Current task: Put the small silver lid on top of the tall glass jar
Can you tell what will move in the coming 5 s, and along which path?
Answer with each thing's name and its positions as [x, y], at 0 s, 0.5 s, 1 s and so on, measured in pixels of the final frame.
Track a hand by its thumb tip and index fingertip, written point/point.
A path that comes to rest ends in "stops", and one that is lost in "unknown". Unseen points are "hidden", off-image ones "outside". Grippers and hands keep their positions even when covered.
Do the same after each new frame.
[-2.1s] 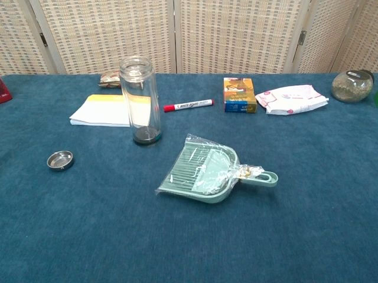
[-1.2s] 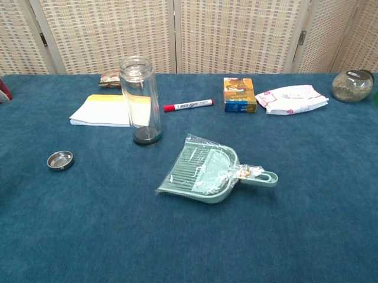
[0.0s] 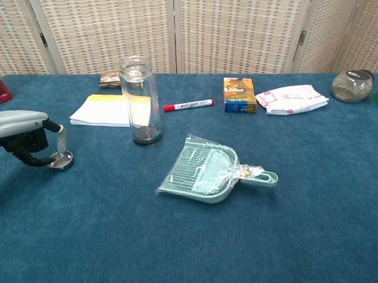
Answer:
small silver lid: [60, 160] [60, 161] [58, 163] [54, 160] [54, 123] [66, 68] [89, 48] [123, 55] [132, 56] [129, 57] [127, 58]
five-fingered robot hand: [55, 159]/[61, 156] [58, 159]/[57, 158] [58, 160]/[56, 159] [54, 155]/[50, 154] [53, 116]/[49, 115] [65, 58]/[60, 57] [90, 38]/[85, 37] [125, 45]/[120, 44] [133, 45]/[129, 44] [129, 47]/[125, 46] [126, 48]/[124, 46]

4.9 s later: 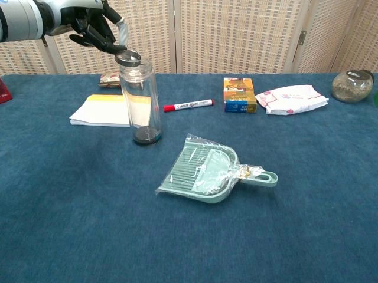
small silver lid: [128, 58] [127, 58] [132, 64] [135, 67] stops
five-fingered robot hand: [126, 48]/[123, 47] [126, 51]/[130, 46] [127, 51]/[135, 43] [128, 48]/[135, 39] [116, 24]/[127, 41] [98, 15]/[125, 48] [94, 18]/[131, 53] [101, 23]/[135, 57] [104, 24]/[137, 59] [106, 26]/[139, 60] [109, 29]/[140, 61]

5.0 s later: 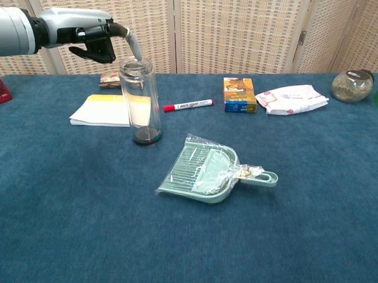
five-fingered robot hand: [109, 29]/[140, 61] [108, 36]/[137, 65] [107, 42]/[135, 70] [107, 41]/[134, 69] [107, 43]/[132, 69] [107, 45]/[131, 68] [98, 32]/[126, 58] [69, 26]/[93, 40] [45, 41]/[57, 43] outside outside

